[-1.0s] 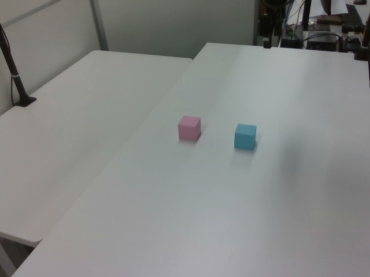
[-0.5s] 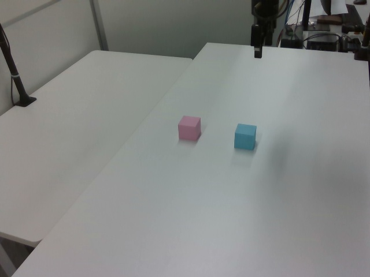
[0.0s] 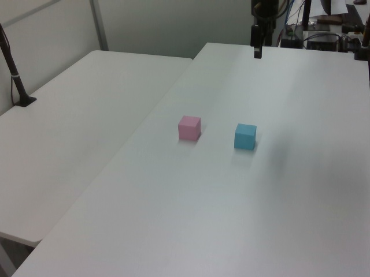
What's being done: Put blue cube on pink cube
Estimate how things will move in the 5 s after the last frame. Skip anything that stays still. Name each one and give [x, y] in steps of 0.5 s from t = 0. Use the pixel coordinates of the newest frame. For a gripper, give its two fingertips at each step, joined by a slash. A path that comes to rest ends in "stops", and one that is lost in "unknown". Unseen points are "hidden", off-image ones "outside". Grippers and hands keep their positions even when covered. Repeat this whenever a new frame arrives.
blue cube: [245, 137] [245, 137] [245, 137] [245, 137] [245, 137] [245, 137] [244, 134] [240, 107] [235, 92] [206, 106] [195, 110]
gripper: [268, 46]/[259, 58] [268, 46]/[259, 58] [266, 57]/[258, 70] [256, 93]/[250, 107] [256, 116]/[251, 132] [250, 130]/[245, 146] [248, 134]/[244, 144] [246, 103]/[241, 112] [240, 86]/[235, 95] [211, 106]/[206, 115] [201, 108]/[195, 116]

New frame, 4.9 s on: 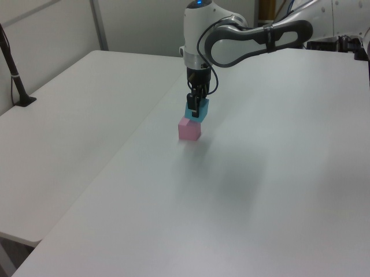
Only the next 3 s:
blue cube: [197, 110] [190, 113] [187, 113] stops
gripper: [202, 108]/[197, 116] [195, 111]/[189, 120] [194, 110]/[185, 123] [194, 113]/[185, 127] [198, 86]/[188, 101] [255, 47]/[245, 61] [277, 51]/[267, 65]

